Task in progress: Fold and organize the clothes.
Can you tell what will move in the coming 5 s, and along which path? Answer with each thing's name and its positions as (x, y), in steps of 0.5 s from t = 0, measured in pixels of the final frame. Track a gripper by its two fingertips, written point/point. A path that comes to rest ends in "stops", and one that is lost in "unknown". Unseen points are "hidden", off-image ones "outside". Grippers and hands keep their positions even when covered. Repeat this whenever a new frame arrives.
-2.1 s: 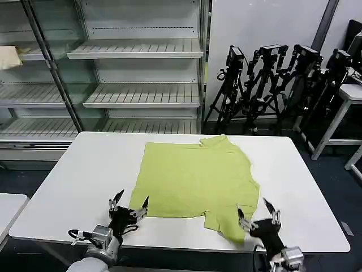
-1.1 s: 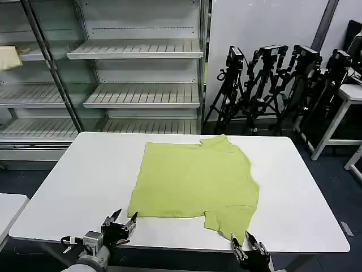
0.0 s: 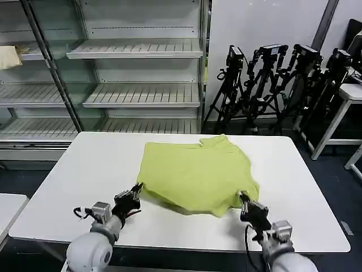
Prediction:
lime green T-shirt: (199, 175) (198, 168) (197, 166) (197, 166) (197, 166) (197, 167) (196, 170) (193, 185) (191, 198) stops
robot's left gripper: (141, 177)/(141, 177) (145, 167)/(145, 167) (142, 166)/(142, 166) (133, 166)/(150, 167) (133, 170)/(151, 172) (141, 177)/(141, 177) (141, 183)/(141, 183) (128, 200)/(129, 200) (113, 205)/(134, 212) (121, 179)/(141, 186) (128, 162)/(146, 168)
robot's right gripper: (237, 181)/(237, 181) (232, 169)/(232, 169) (231, 166)/(231, 166) (223, 165)/(241, 161) (235, 175)/(253, 171) (249, 187)/(249, 187) (247, 192)/(247, 192) (249, 211)/(249, 211) (241, 223)/(264, 217) (232, 184)/(253, 179) (221, 155)/(239, 153)

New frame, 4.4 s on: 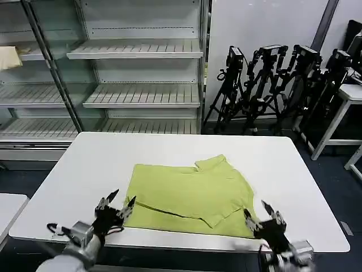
lime green T-shirt: (190, 199) (189, 199) (188, 199) (187, 198) (184, 196) (184, 199) (183, 202) (183, 205) stops
robot's left gripper: (118, 184)/(139, 191) (128, 165)/(146, 170) (128, 158)/(144, 162) (131, 160)/(132, 160) (134, 162)/(134, 162) (132, 161)/(133, 161) (129, 170)/(129, 170) (125, 174)/(125, 174) (114, 177)/(132, 182) (118, 181)/(137, 183) (130, 190)/(130, 190)
robot's right gripper: (235, 192)/(257, 187) (222, 158)/(240, 156) (217, 153)/(234, 152) (219, 153)/(219, 153) (218, 153)/(218, 153) (222, 154)/(222, 154) (227, 170)/(227, 170) (230, 178)/(230, 178) (225, 186)/(244, 182) (227, 189)/(247, 184) (228, 193)/(248, 188)

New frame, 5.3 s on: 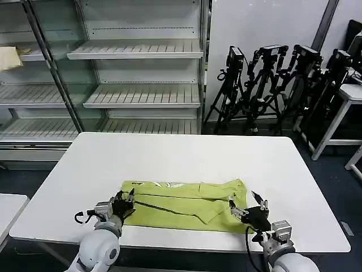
lime green T-shirt: (183, 206) (183, 206) (164, 202) (146, 198) (151, 199) (156, 199) (162, 200) (162, 200) (160, 200) (140, 197) (92, 191)
robot's left gripper: (129, 191)/(129, 191) (130, 191)/(130, 191) (82, 172)/(82, 172) (119, 165)/(119, 165) (164, 174)/(164, 174) (165, 163)/(185, 168) (137, 163)/(158, 166) (135, 187)/(135, 187) (137, 193)/(137, 193) (127, 189)/(127, 189) (64, 164)/(64, 164)
robot's right gripper: (228, 195)/(248, 190) (228, 195)/(248, 190) (227, 195)/(247, 190) (232, 193)/(253, 188) (238, 194)/(259, 189) (237, 194)/(258, 190) (236, 195)/(257, 190) (237, 194)/(258, 190) (237, 194)/(258, 189) (236, 193)/(256, 188) (233, 191)/(254, 186)

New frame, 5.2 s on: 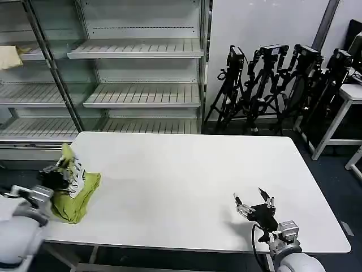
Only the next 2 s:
lime green T-shirt: (74, 189) (136, 202) (170, 201) (177, 203) (183, 204)
robot's left gripper: (67, 156)/(67, 156) (164, 185)/(164, 186) (196, 177)/(214, 190) (198, 161)/(218, 174) (134, 152)/(155, 160)
robot's right gripper: (234, 192)/(254, 186) (237, 191)/(257, 186) (247, 173)/(269, 168) (255, 154)/(278, 149) (248, 154)/(270, 149)

